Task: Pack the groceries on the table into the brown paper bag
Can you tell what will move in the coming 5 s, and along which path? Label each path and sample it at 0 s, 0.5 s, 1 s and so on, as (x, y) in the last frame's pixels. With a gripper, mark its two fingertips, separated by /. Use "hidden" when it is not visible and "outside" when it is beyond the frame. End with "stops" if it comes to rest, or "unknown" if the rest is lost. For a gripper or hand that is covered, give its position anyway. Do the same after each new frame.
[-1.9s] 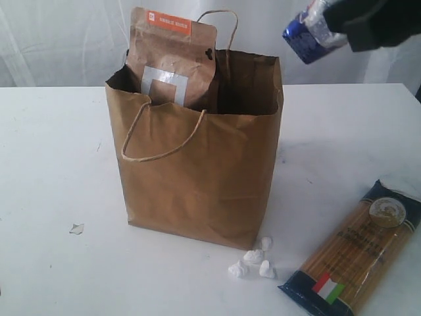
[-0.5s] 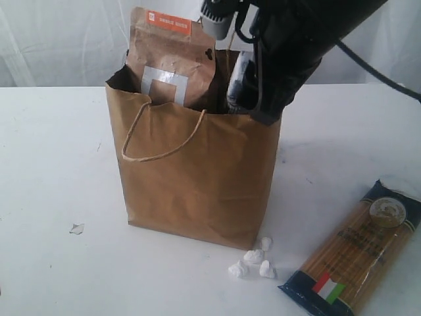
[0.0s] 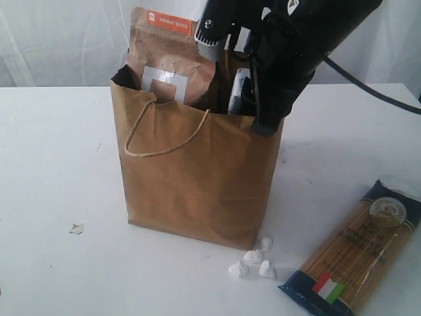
robot's right gripper: (244, 117)/(253, 85) (244, 123)/(254, 89) (240, 118)/(255, 77) (239, 94)/(258, 51) (241, 78)/(253, 51) (229, 59)/(229, 59) (301, 27)/(301, 27) (379, 156)/(379, 156) (288, 268)/(305, 239) (260, 280)/(278, 253) (262, 274)/(269, 264)

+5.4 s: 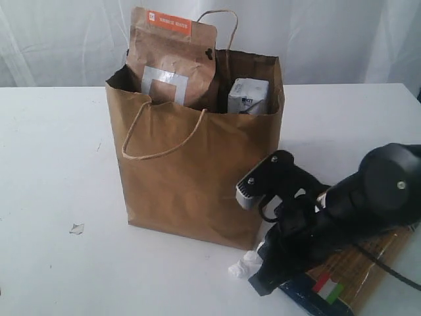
white garlic piece: hidden (272, 67) (218, 78) hidden hidden hidden hidden hidden hidden hidden hidden
white garlic piece: (254, 257) (254, 257) (254, 257) (254, 257) (254, 257) (254, 257) (254, 257) (254, 257) hidden hidden (274, 238)
robot's right gripper: (263, 257)/(267, 253) (267, 73)/(272, 69) (217, 85)/(221, 82) (207, 87)/(239, 60) (309, 147)/(348, 117) (288, 263)/(300, 222) (273, 267)/(276, 229) (266, 262)/(270, 225) (267, 252)/(269, 241) (268, 238)/(269, 236) (289, 246)/(290, 244)

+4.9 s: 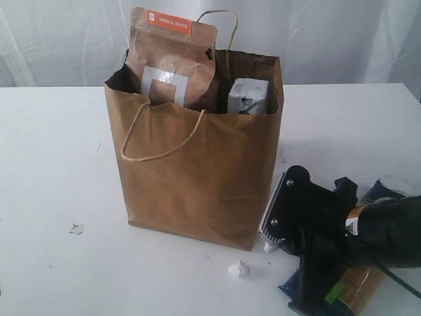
white garlic piece: (272, 246) (284, 206) (267, 136) (242, 60) (218, 61) (212, 79) (206, 92) hidden hidden hidden hidden
white garlic piece: hidden (299, 194) (280, 133) (256, 58) (232, 60) (225, 78) hidden hidden hidden hidden hidden
robot's right gripper: (286, 244)/(287, 242) (300, 214)/(301, 212) (299, 115)/(300, 113) (256, 66)/(257, 64) (234, 70)/(235, 69) (227, 86)/(229, 85) (223, 97)/(224, 96) (219, 103)/(228, 95) (216, 101)/(235, 86) (246, 50)/(278, 25) (327, 109)/(364, 80)

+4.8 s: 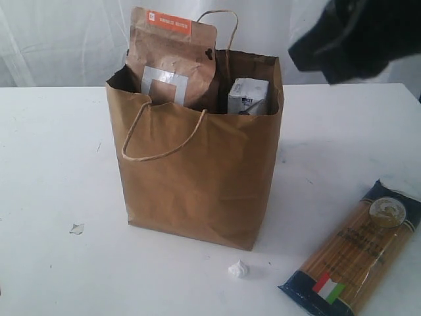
white garlic piece: (238, 269) (238, 269) (238, 269) (236, 270) (232, 273) (231, 280) (237, 280) (251, 261) (252, 176) (252, 92) (240, 55)
robot's right gripper: (293, 55)/(329, 27) (382, 182)/(419, 152) (269, 292)/(291, 263) (233, 302)/(251, 271) (225, 291)/(242, 261) (235, 284)/(236, 282) (235, 268)/(236, 267) (262, 304)/(263, 303) (257, 249)/(258, 248) (259, 100)/(260, 99) (249, 30)/(251, 29)

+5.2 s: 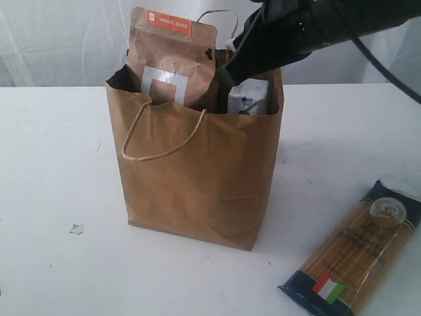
white garlic piece: (234, 45) (244, 47) hidden hidden hidden hidden hidden hidden hidden hidden hidden
spaghetti packet: (356, 253) (356, 253) (356, 253) (356, 253) (356, 253) (356, 253) (356, 253) (355, 253) (355, 253) (365, 225) (387, 164)
robot's right gripper: (239, 47)/(240, 46) (252, 52)/(256, 49) (252, 42)/(281, 20) (374, 80)/(415, 65) (401, 181)/outside (364, 198)/outside (369, 192)/outside (362, 192)/(416, 222) (366, 199)/(408, 220) (374, 169)/(399, 178) (416, 71)/outside

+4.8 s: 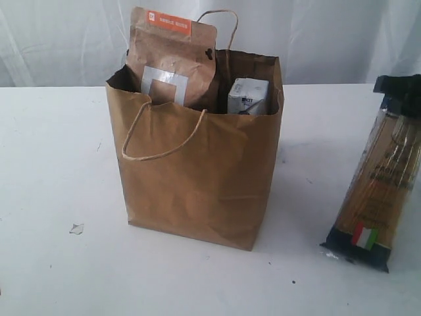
spaghetti packet: (380, 182) (397, 136) (409, 130) (407, 86) (399, 1) (352, 4) (305, 7) (258, 10) (250, 12) (244, 14) (248, 19)
brown pouch with orange label: (171, 72) (171, 72) (171, 72) (171, 72) (171, 72) (171, 73) (171, 73) (170, 73) (169, 74) (166, 77) (156, 85)
robot's right gripper: (397, 101)/outside outside outside outside outside outside outside outside outside outside outside

